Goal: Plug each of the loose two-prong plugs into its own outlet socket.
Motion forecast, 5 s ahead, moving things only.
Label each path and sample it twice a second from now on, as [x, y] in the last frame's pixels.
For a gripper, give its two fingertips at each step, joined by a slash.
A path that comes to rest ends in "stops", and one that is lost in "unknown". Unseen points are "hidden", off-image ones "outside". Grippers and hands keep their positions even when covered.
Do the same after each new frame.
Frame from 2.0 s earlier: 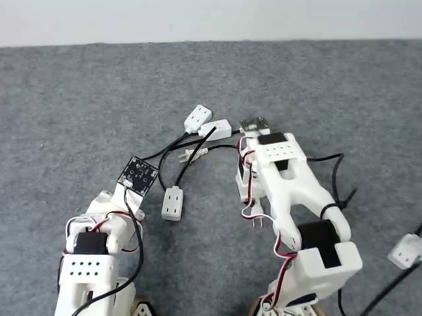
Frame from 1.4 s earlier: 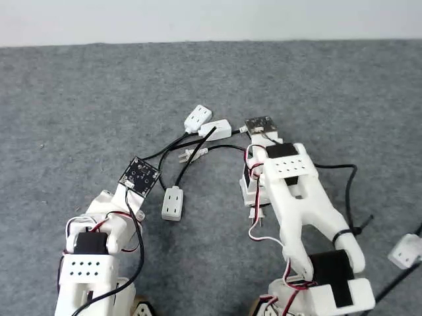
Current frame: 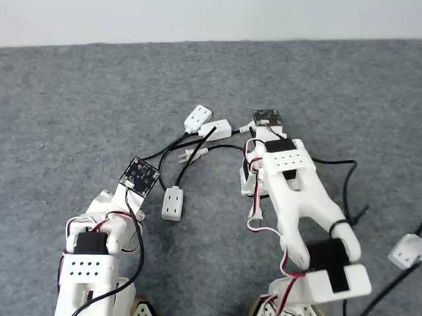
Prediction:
white two-prong plug with cord: [256, 211] [256, 211] [255, 211] [249, 207] [223, 200] [194, 200] [189, 201] [184, 201] stops
left gripper: [121, 221]/[129, 224] [121, 221]/[129, 224] [121, 221]/[129, 224] [121, 221]/[129, 224] [121, 215]/[132, 221] [125, 209]/[140, 218] [129, 212]/[146, 224] [133, 216]/[148, 228] [126, 214]/[139, 224] [120, 212]/[134, 220] [119, 211]/[133, 219]
right gripper: [249, 197]/[267, 197] [249, 202]/[266, 200] [250, 204]/[264, 202] [245, 201]/[255, 199] [218, 196]/[227, 192] [187, 197]/[196, 191] [181, 198]/[190, 192] [178, 198]/[186, 192] stops

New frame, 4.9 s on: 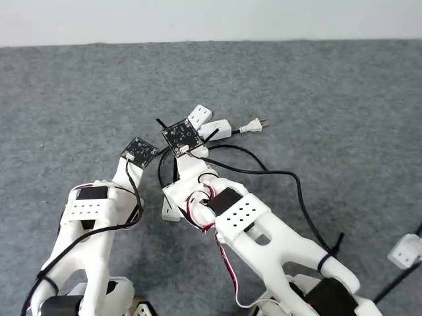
white outlet socket with cord: [173, 203] [173, 203] [173, 203] [173, 203] [172, 203] [170, 207] [172, 211] [170, 216] [166, 222] [163, 224] [159, 223]
white two-prong plug with cord: [184, 200] [187, 197] [188, 197] [188, 197] [186, 198] [181, 202] [178, 206] [175, 210] [171, 214] [169, 214] [167, 212]
left gripper: [119, 211]/[133, 219] [119, 211]/[133, 219] [119, 211]/[133, 219] [119, 211]/[133, 219] [119, 211]/[133, 219] [118, 211]/[132, 219] [118, 211]/[132, 219] [110, 206]/[124, 212] [95, 198]/[112, 201] [85, 193]/[103, 194] [77, 191]/[95, 190]
right gripper: [178, 196]/[187, 192] [181, 194]/[190, 190] [183, 193]/[192, 190] [183, 193]/[192, 190] [181, 194]/[190, 191] [175, 198]/[185, 194] [172, 203]/[181, 198] [168, 208]/[177, 203] [165, 213]/[174, 207] stops

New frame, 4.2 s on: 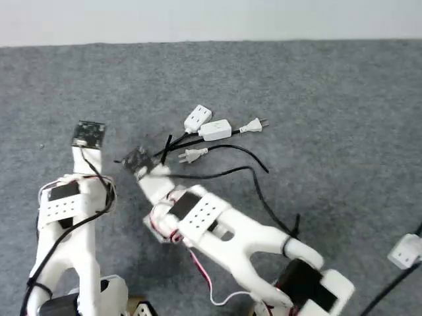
white outlet socket with cord: [165, 224] [161, 223] [157, 223] [154, 221] [153, 216] [152, 212] [161, 198] [173, 183] [170, 182] [172, 180] [212, 182]
white outlet socket with cord: [197, 119] [197, 119] [197, 119] [197, 119] [197, 119] [197, 119] [199, 115] [201, 110] stops
white two-prong plug with cord: [170, 215] [168, 213] [166, 211] [164, 208] [163, 205] [162, 201] [170, 189] [180, 173] [184, 178] [190, 181] hidden
white two-prong plug with cord: [194, 155] [194, 155] [194, 155] [194, 155] [194, 155] [194, 155] [193, 151] [192, 147] stops
left gripper: [90, 194]/[107, 196] [82, 192]/[100, 192] [74, 191]/[93, 188] [70, 189]/[89, 186] [71, 189]/[91, 186] [72, 189]/[92, 186] [73, 189]/[92, 186] [73, 189]/[92, 186] [73, 189]/[92, 186] [73, 189]/[93, 186] [75, 189]/[96, 186]
right gripper: [164, 215]/[172, 209] [163, 215]/[171, 208] [162, 215]/[170, 207] [161, 213]/[169, 206] [158, 209]/[168, 202] [156, 205]/[166, 199] [163, 194]/[174, 189] [173, 180]/[183, 176] [174, 182]/[185, 179] [179, 181]/[190, 180] [219, 181]/[231, 181]

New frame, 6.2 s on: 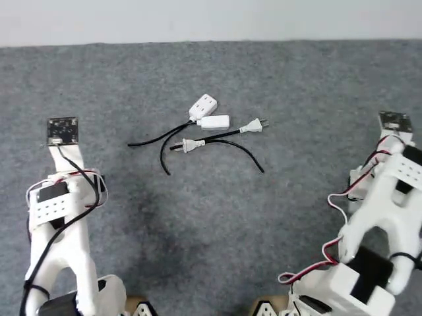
white outlet socket with cord: [214, 122] [214, 122] [214, 122] [213, 120] [211, 127] [209, 135] [209, 136] [209, 137] [210, 137] [208, 139] [207, 141]
white two-prong plug with cord: [253, 126] [253, 126] [253, 126] [253, 126] [253, 126] [253, 126] [253, 126] [253, 126] [253, 126] [247, 115] [242, 103]
right gripper: [359, 197]/[375, 201] [310, 171]/[325, 174] [260, 144]/[276, 147] [235, 136]/[248, 128] [223, 140]/[233, 128] [211, 144]/[219, 128] [209, 145]/[214, 129] [208, 145]/[212, 129] [208, 145]/[210, 129] [203, 143]/[211, 133] [199, 142]/[212, 137]

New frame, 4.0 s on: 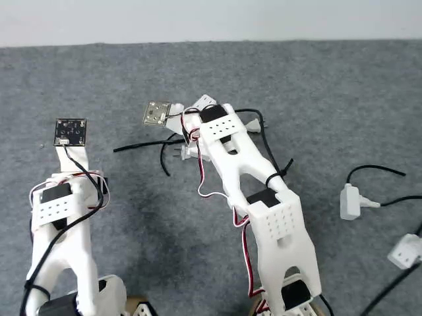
white outlet socket with cord: [210, 137] [208, 139] [207, 141] [208, 142] [214, 143] [218, 144] [218, 142] [218, 143] [194, 171] [173, 197] [170, 200]
white two-prong plug with cord: [189, 152] [189, 152] [189, 152] [190, 155] [192, 163] [194, 168] [194, 168] [195, 172] [191, 176] [189, 179] [189, 179]
white two-prong plug with cord: [253, 126] [247, 115] [242, 103] [239, 96] stops
right gripper: [208, 145]/[210, 129] [203, 143]/[211, 133] [199, 142]/[212, 137] [195, 143]/[211, 140] [194, 148]/[207, 141] [210, 142]/[224, 138] [215, 136]/[230, 140] [213, 138]/[228, 144] [186, 167]/[202, 168] [165, 193]/[180, 187] [160, 198]/[177, 189]

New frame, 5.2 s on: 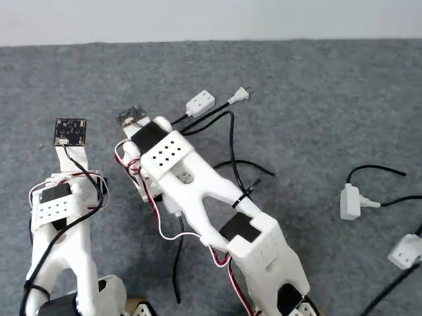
white outlet socket with cord: [171, 199] [169, 205] [172, 205] [172, 205] [172, 205] [176, 204] [183, 202] [190, 200] [194, 199] [199, 197] [199, 197]
white two-prong plug with cord: [189, 179] [189, 179] [191, 181] [193, 182] [193, 182] [193, 181] [194, 180] [194, 179] [195, 176] stops
left gripper: [82, 190]/[106, 190] [82, 190]/[106, 190] [99, 199]/[122, 199] [126, 205]/[150, 206] [150, 206]/[175, 208] [163, 208]/[187, 210] [169, 210]/[192, 210] [175, 212]/[199, 210] [181, 212]/[209, 209] [186, 211]/[220, 207] [185, 205]/[220, 200]
right gripper: [160, 197]/[177, 189] [161, 206]/[177, 197] [186, 191]/[203, 183] [222, 181]/[238, 175] [237, 180]/[252, 175] stops

